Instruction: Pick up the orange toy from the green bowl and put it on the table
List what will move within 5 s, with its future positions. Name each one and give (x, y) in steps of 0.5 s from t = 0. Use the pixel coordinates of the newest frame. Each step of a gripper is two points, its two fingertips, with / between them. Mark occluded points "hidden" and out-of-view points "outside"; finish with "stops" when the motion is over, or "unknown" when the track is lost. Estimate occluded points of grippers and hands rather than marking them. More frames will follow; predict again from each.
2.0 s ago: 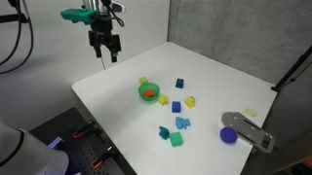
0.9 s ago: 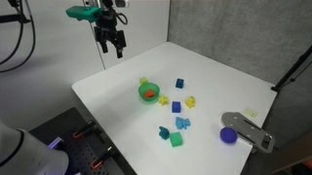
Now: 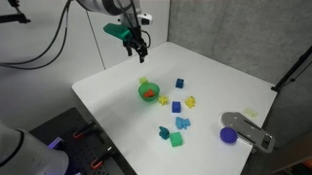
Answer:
orange toy: (149, 93) (149, 93) (149, 93) (149, 93) (149, 93) (149, 93) (149, 92) (149, 88) (150, 86) (150, 89) (150, 89)
gripper: (142, 63)/(131, 57) (149, 73)/(140, 66) (154, 80)/(146, 74) (156, 86)/(148, 80) (154, 92)/(147, 86) (153, 96)/(146, 90) (153, 96)/(148, 93) (154, 92)/(150, 89) (154, 81)/(152, 80) (163, 76)/(162, 75) (165, 77)/(160, 73)

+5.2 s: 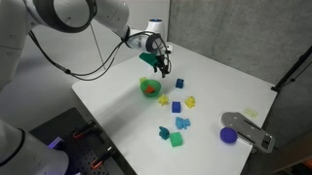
orange toy: (150, 89) (150, 89) (150, 89) (149, 90) (149, 90) (149, 90) (150, 85) (156, 77) (161, 83) (165, 89) (169, 93)
gripper: (163, 77)/(156, 73) (158, 84)/(150, 79) (155, 90)/(147, 85) (152, 93)/(145, 88) (151, 97)/(145, 92) (150, 95)/(147, 92) (151, 87)/(148, 85) (158, 81)/(155, 79) (174, 84)/(171, 82) (185, 83)/(179, 77) (179, 80)/(173, 73)

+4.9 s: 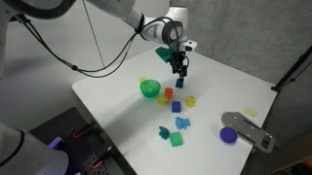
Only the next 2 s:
gripper: (181, 81)/(175, 74) (173, 77)/(165, 71) (158, 73)/(148, 67) (145, 63)/(135, 58) (138, 58)/(127, 51)

